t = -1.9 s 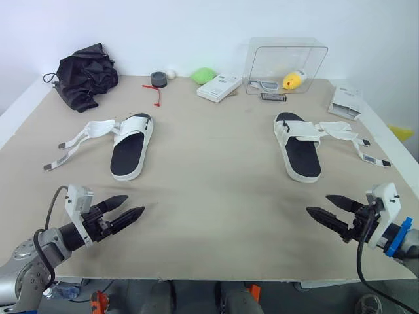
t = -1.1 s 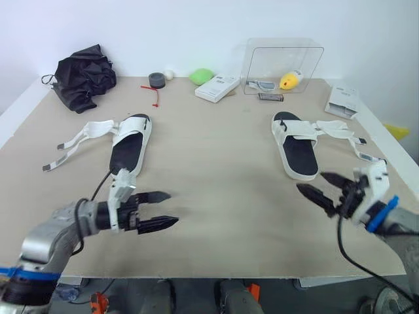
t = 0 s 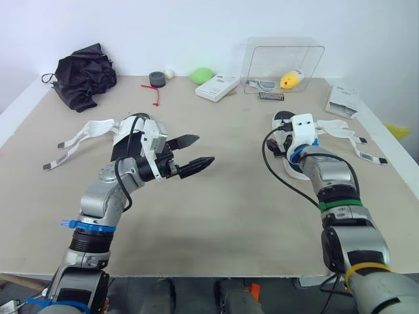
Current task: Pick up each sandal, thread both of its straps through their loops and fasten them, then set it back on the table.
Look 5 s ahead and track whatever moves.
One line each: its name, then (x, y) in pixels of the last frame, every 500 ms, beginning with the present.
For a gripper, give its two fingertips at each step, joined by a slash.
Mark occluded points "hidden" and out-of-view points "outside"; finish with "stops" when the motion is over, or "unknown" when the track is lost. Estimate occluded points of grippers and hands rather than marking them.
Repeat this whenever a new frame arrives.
white and black strapped sandal: (300, 145) (283, 144) (266, 144) (250, 150) (236, 165) (222, 181) (215, 186) stops
left gripper: (200, 137)/(215, 158) (189, 136)/(205, 155) (179, 135)/(195, 152) (174, 141)/(188, 155) (179, 158)/(188, 169) (185, 175)/(187, 182) (190, 183)/(188, 187) (190, 180)/(189, 185) (190, 185)/(189, 188) (191, 189)/(191, 192) (189, 190)/(188, 192)
right gripper: (268, 141)/(289, 137) (258, 144)/(273, 139) (247, 146)/(258, 142) (237, 156)/(245, 151) (227, 176)/(234, 171) (218, 197)/(224, 191) (212, 204)/(218, 199) (214, 200)/(218, 195) (214, 200)/(219, 195) (215, 203)/(219, 196) (243, 198)/(241, 175)

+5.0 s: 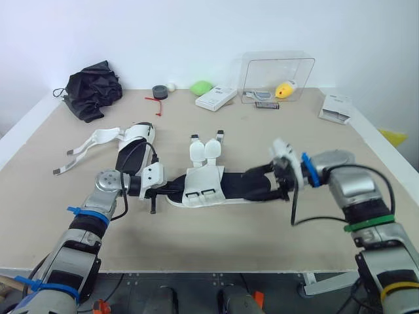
white and black strapped sandal: (216, 185) (217, 186) (217, 187) (217, 187) (214, 190) (216, 193) stops
right gripper: (243, 198)/(241, 175) (224, 176)/(225, 165) (205, 155)/(209, 154) (192, 141)/(198, 144) (191, 131)/(196, 135) (191, 129)/(194, 134) (197, 118)/(199, 120) (204, 147)/(208, 139) (201, 162)/(206, 155) (193, 146)/(199, 148) (187, 134)/(193, 138)

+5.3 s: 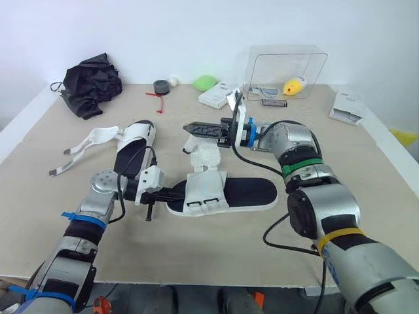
white and black strapped sandal: (217, 194) (217, 194) (217, 194) (220, 194) (223, 194) (223, 195) (224, 196) (225, 196) (228, 197) (230, 198) (232, 200)
left gripper: (189, 196)/(188, 199) (189, 196)/(188, 199) (189, 196)/(188, 199) (191, 196)/(190, 199) (194, 196)/(193, 199) (194, 197)/(194, 199) (195, 197)/(194, 200) (196, 198)/(195, 200) (198, 198)/(198, 201) stops
right gripper: (183, 127)/(189, 131) (188, 124)/(192, 128) (194, 155)/(195, 153) (202, 168)/(203, 165) (211, 175)/(211, 171) (222, 175)/(226, 161) (233, 175)/(241, 151) (244, 175)/(255, 141) (232, 190)/(245, 164) (238, 201)/(244, 190) (254, 228)/(256, 212)

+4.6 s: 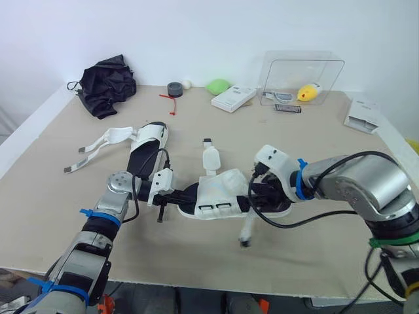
right gripper: (240, 202)/(244, 195) (257, 235)/(259, 216) (275, 267)/(275, 237) (269, 262)/(272, 235) (259, 251)/(265, 230) (250, 242)/(255, 230) (235, 204)/(238, 203) (215, 187)/(218, 188) (208, 185)/(211, 186) (210, 184)/(213, 185) (214, 193)/(217, 194)

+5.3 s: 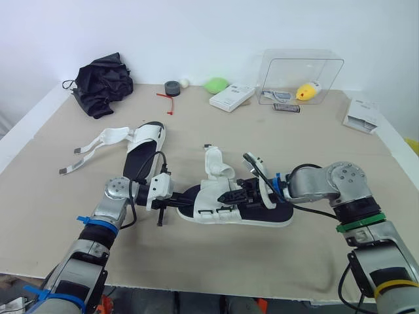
right gripper: (217, 200)/(220, 200) (212, 198)/(215, 200) (212, 202)/(215, 203) (211, 205)/(214, 206) (211, 208)/(214, 208) (218, 213)/(222, 208) (237, 234)/(241, 221) (222, 234)/(226, 228) (218, 233)/(221, 230) (208, 193)/(211, 194) (205, 174)/(208, 176)

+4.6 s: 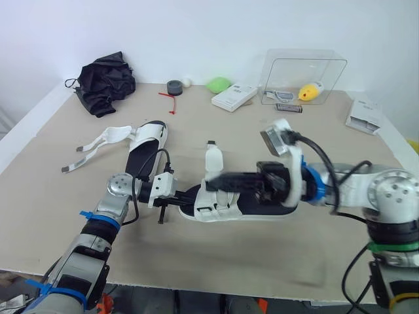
right gripper: (206, 184)/(208, 185) (205, 172)/(208, 174) (204, 160)/(207, 162) (216, 165)/(220, 167) (231, 151)/(236, 154) (218, 143)/(222, 146) (192, 148)/(197, 150) (182, 130)/(186, 133) (186, 130)/(189, 132) (192, 136)/(195, 137) (198, 195)/(200, 191)

